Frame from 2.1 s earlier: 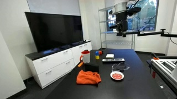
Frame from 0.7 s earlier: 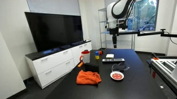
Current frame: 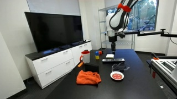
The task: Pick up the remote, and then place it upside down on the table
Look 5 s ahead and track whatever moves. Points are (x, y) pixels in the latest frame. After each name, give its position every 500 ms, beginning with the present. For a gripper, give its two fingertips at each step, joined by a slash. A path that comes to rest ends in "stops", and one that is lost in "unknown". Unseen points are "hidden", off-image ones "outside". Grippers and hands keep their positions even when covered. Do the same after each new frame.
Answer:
black and white remote control: (113, 60) (113, 60) (113, 60) (113, 60) (113, 60) (113, 59) (111, 54) (111, 53) (112, 58) stops
gripper: (114, 51)/(114, 54) (115, 54)/(115, 58) (114, 56)/(114, 60) (112, 58)/(112, 62) (113, 60)/(113, 64) (113, 61)/(113, 63) (111, 57)/(111, 58) (110, 54)/(111, 55) (113, 58)/(113, 60) (113, 56)/(114, 61) (114, 55)/(114, 61)

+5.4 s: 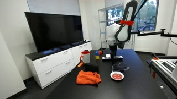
black and white remote control: (113, 58) (113, 58) (113, 58) (113, 58) (113, 58) (113, 58) (112, 58) (111, 57) (110, 55) (107, 54) (102, 53)
gripper: (115, 56)/(113, 61) (112, 55)/(111, 59) (111, 55)/(113, 58) (112, 54)/(114, 57) (112, 55)/(114, 58) (113, 55)/(115, 59) (113, 57)/(115, 59) (113, 57)/(114, 59) (109, 52)/(110, 55) (110, 55)/(111, 57) (106, 54)/(106, 57)

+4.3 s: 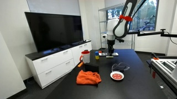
black and white remote control: (109, 54) (104, 54) (100, 53) (99, 53) (103, 54) (103, 54) (109, 54) (115, 55) (117, 56) (117, 57) (116, 58)
gripper: (109, 53)/(111, 56) (109, 56)/(109, 58) (101, 52)/(100, 54) (101, 53)/(100, 55) (104, 54)/(103, 56) (104, 53)/(103, 55) (110, 55)/(109, 57) (117, 53)/(118, 55) (118, 55)/(119, 58) (117, 57)/(117, 59) (115, 57)/(116, 61)

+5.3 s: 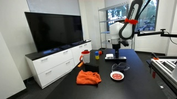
black and white remote control: (116, 59) (116, 59) (116, 59) (116, 59) (115, 58) (115, 58) (115, 58) (115, 58) (116, 57) (117, 53) (120, 44)
gripper: (117, 56)/(118, 61) (121, 54)/(122, 59) (122, 55)/(124, 59) (123, 57)/(124, 59) (123, 56)/(124, 58) (122, 54)/(125, 58) (123, 54)/(125, 58) (123, 57)/(125, 60) (123, 57)/(125, 60) (125, 50)/(127, 52) (127, 40)/(130, 41)

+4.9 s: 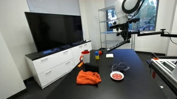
black and white remote control: (118, 45) (124, 41) (123, 45) (127, 45) (127, 45) (130, 45) (134, 45) (135, 47) (137, 50) (132, 51) (132, 51)
gripper: (126, 42)/(129, 43) (131, 34)/(135, 33) (128, 37)/(131, 37) (131, 36)/(133, 36) (131, 36)/(133, 36) (133, 36)/(135, 35) (133, 35)/(134, 34) (132, 37)/(133, 37) (135, 39)/(135, 40) (131, 40)/(131, 41) (131, 40)/(131, 41)

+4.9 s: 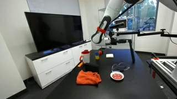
black and white remote control: (132, 51) (132, 51) (133, 52) (135, 54) (136, 55) (132, 56) (128, 56) (123, 57) (120, 57) stops
gripper: (131, 40)/(131, 41) (131, 40)/(131, 41) (131, 41)/(131, 41) (131, 45)/(132, 46) (129, 47)/(129, 48) (125, 48)/(124, 50) (121, 50)/(120, 52) (117, 51)/(115, 53) (114, 52)/(112, 53) (114, 53)/(112, 55) (114, 53)/(112, 55)

